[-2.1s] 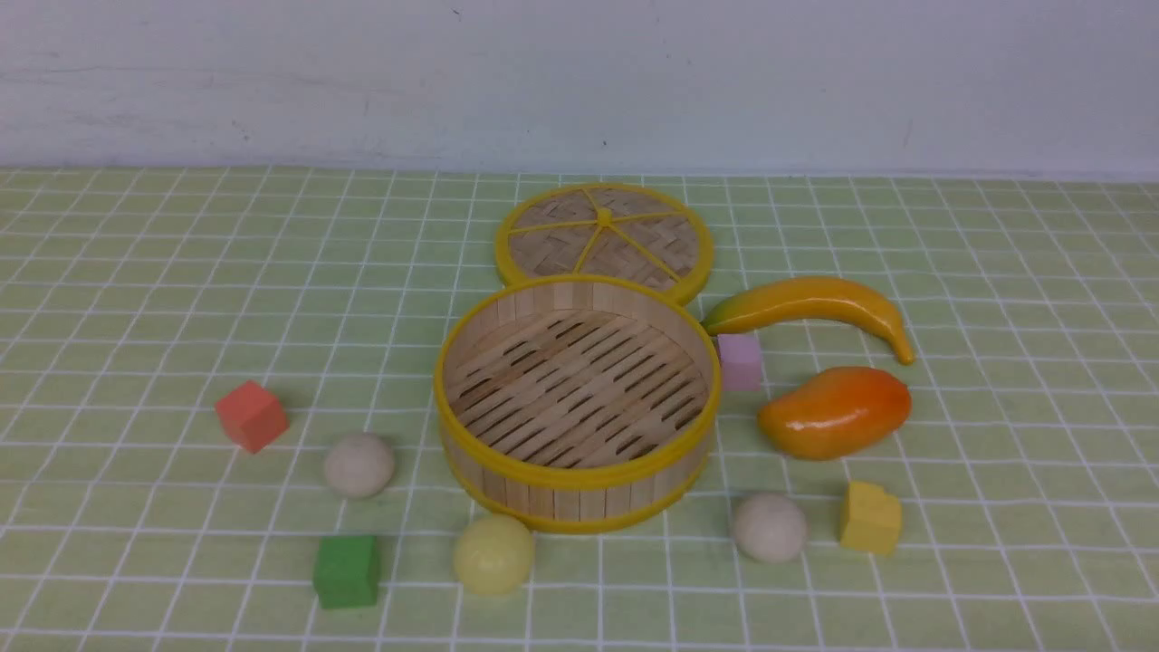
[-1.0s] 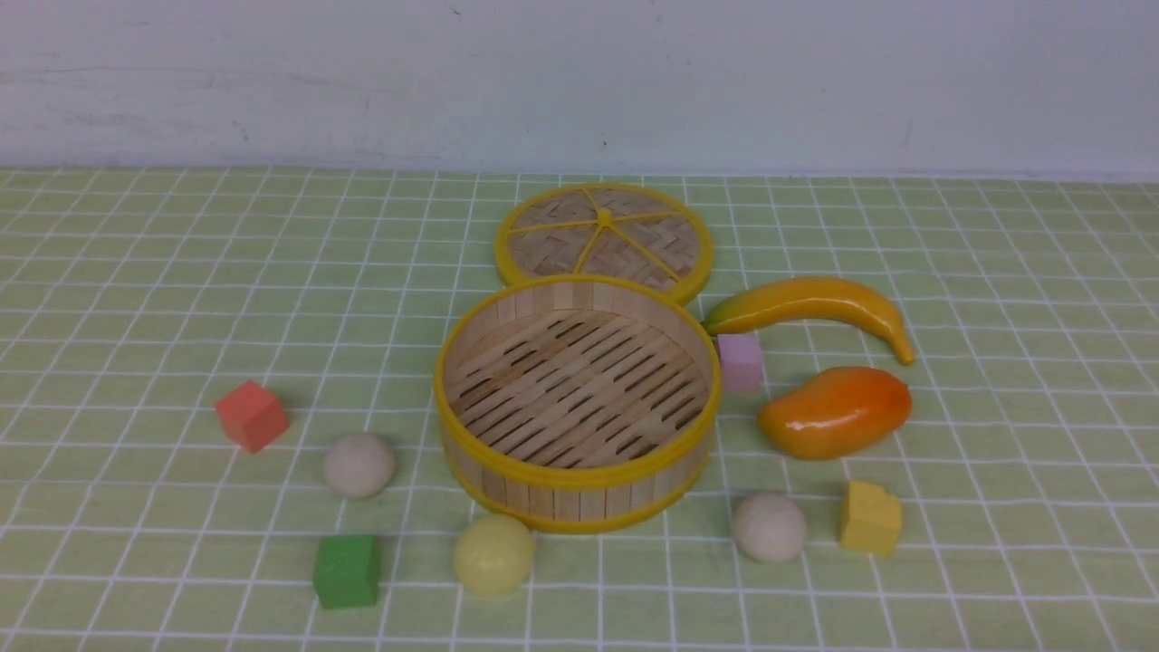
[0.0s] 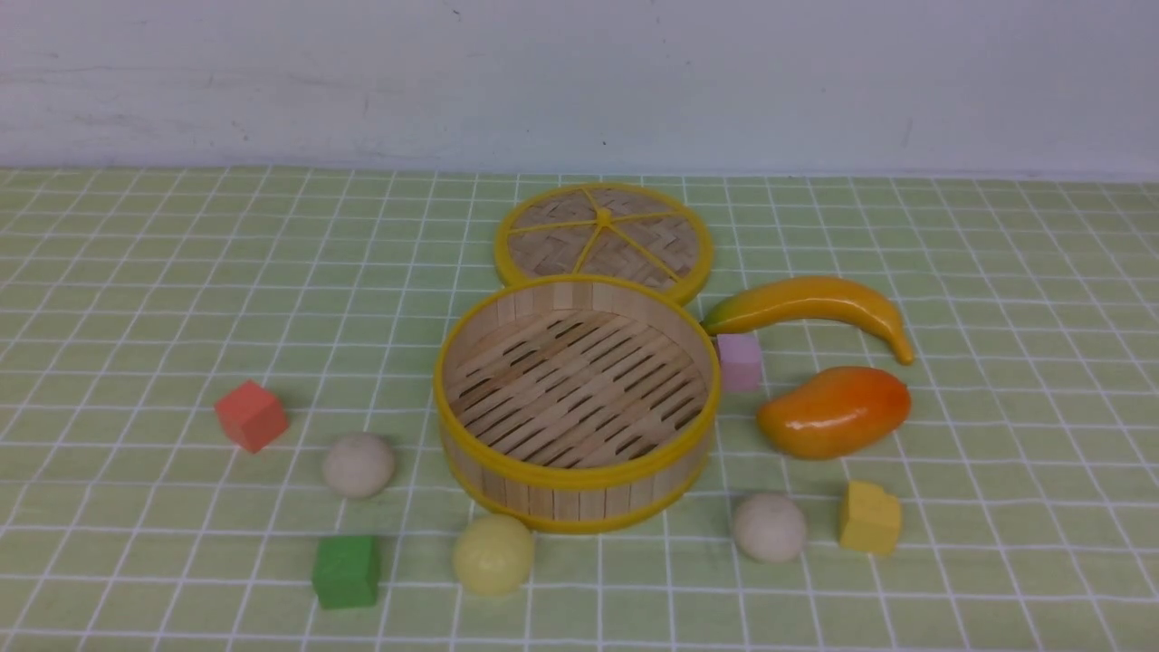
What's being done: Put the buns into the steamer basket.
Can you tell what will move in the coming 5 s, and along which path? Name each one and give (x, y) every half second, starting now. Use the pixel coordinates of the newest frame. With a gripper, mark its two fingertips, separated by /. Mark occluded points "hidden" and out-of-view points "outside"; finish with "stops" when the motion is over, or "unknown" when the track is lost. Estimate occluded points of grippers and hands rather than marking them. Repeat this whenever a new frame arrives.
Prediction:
white bun: (359, 465) (359, 465) (359, 465) (359, 465) (359, 465) (359, 465) (359, 465) (358, 467) (357, 469) (369, 408) (433, 344)
robot's left gripper: outside outside outside (1, 374)/(45, 347) (272, 388)/(305, 370) (351, 379)/(386, 371) (346, 398)/(382, 394) (358, 423)/(392, 420) (364, 444)/(387, 442) (377, 418)/(377, 418) (476, 252)/(477, 252)

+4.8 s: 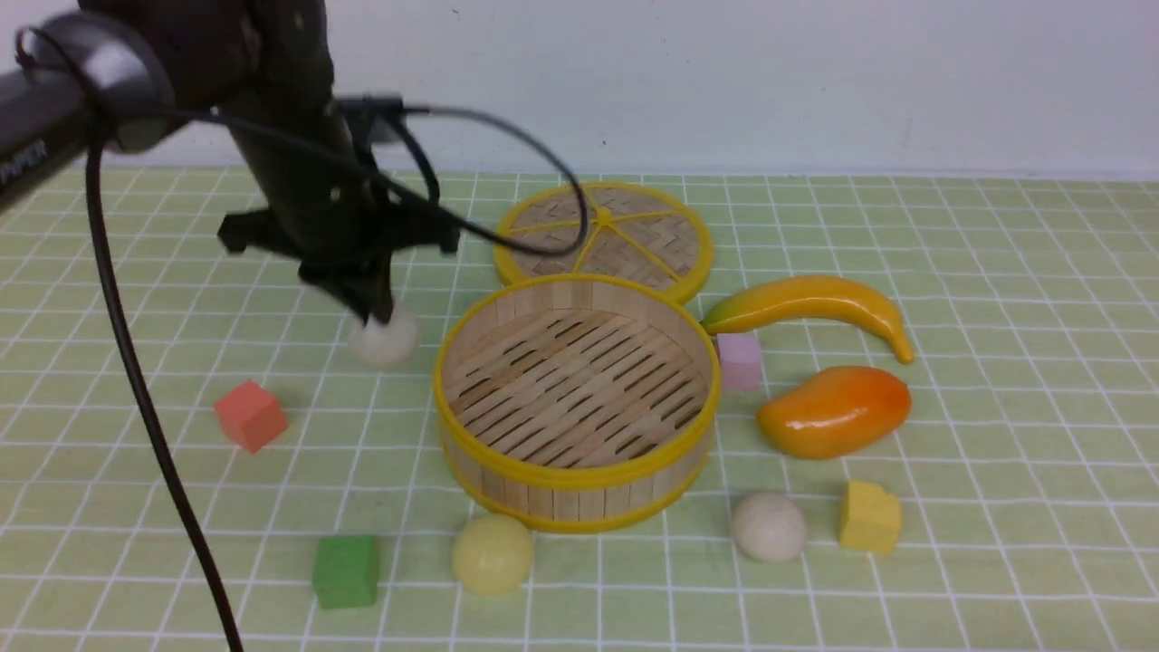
white bun: (382, 335) (492, 354) (493, 395) (493, 388) hidden hidden hidden hidden hidden (493, 388) (493, 388)
yellow bun: (493, 554) (493, 554) (493, 554) (493, 554) (493, 554) (490, 556) (488, 558) (493, 548) (529, 488) (565, 427) (566, 422)
robot's left gripper: (397, 305)/(397, 305) (515, 305)/(516, 304) (484, 355)/(508, 348) (396, 329)/(437, 317) (489, 519)/(532, 518) (509, 507)/(548, 508) (516, 533)/(540, 534) (518, 498)/(518, 498) (591, 300)/(593, 300) (587, 407)/(597, 408) (488, 275)/(562, 281)

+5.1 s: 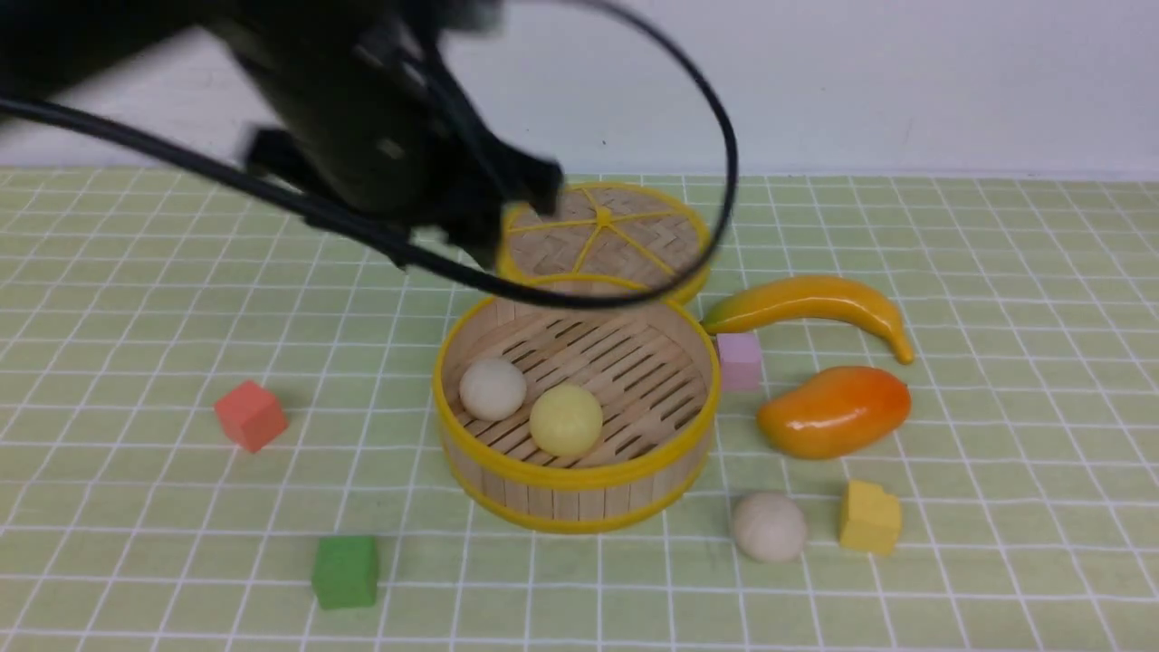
robot's left gripper: (436, 224)/(516, 229) outside (179, 407)/(179, 407) (194, 335)/(194, 335) (207, 336)/(207, 336) (3, 280)/(3, 280) outside outside stops

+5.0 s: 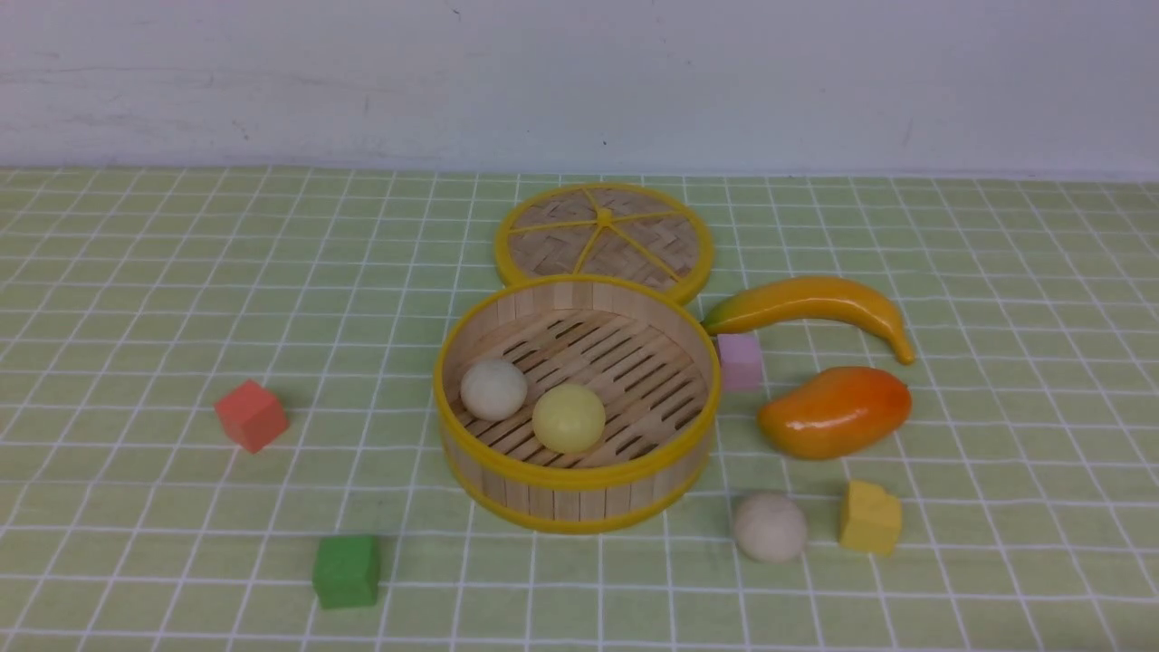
robot's right gripper: outside outside outside outside outside outside (871, 345)/(894, 349) (768, 510)/(796, 493) (761, 505)/(791, 491) (754, 516)/(783, 502) (775, 518)/(778, 517)

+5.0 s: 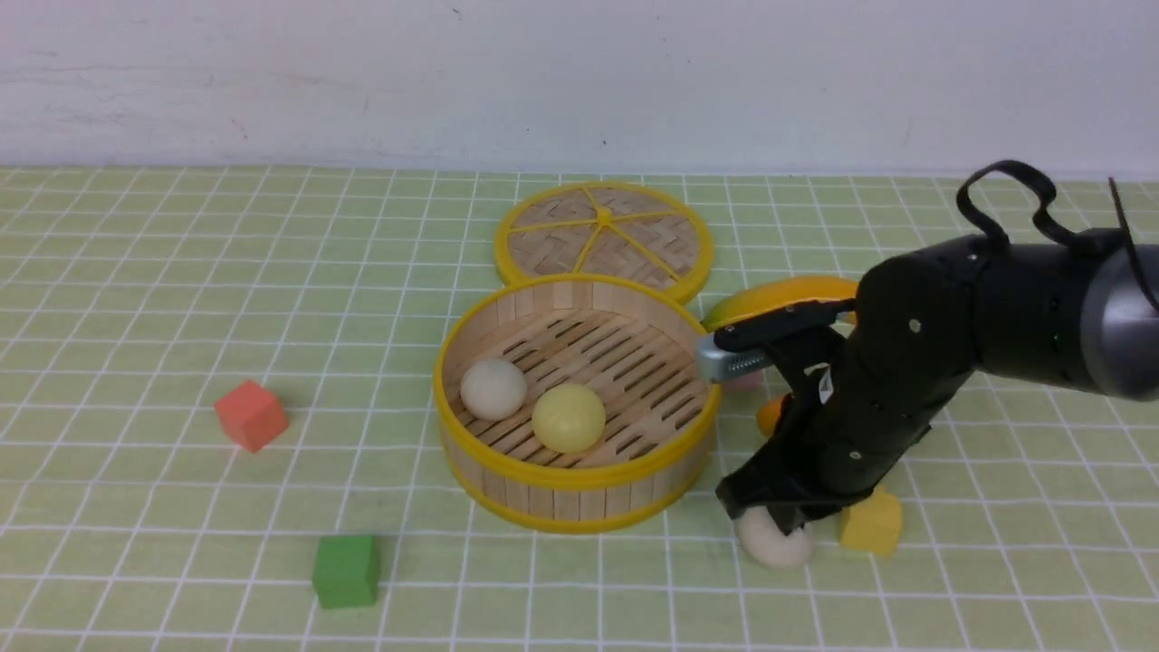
white bun: (775, 532) (722, 365) (677, 371) (663, 384) stops
robot's right gripper: (775, 518)/(778, 517) (737, 335)/(739, 334) (669, 365)/(676, 364) (661, 353)/(701, 348) (805, 373)/(844, 366) (1017, 584)/(1017, 584) outside outside outside stops

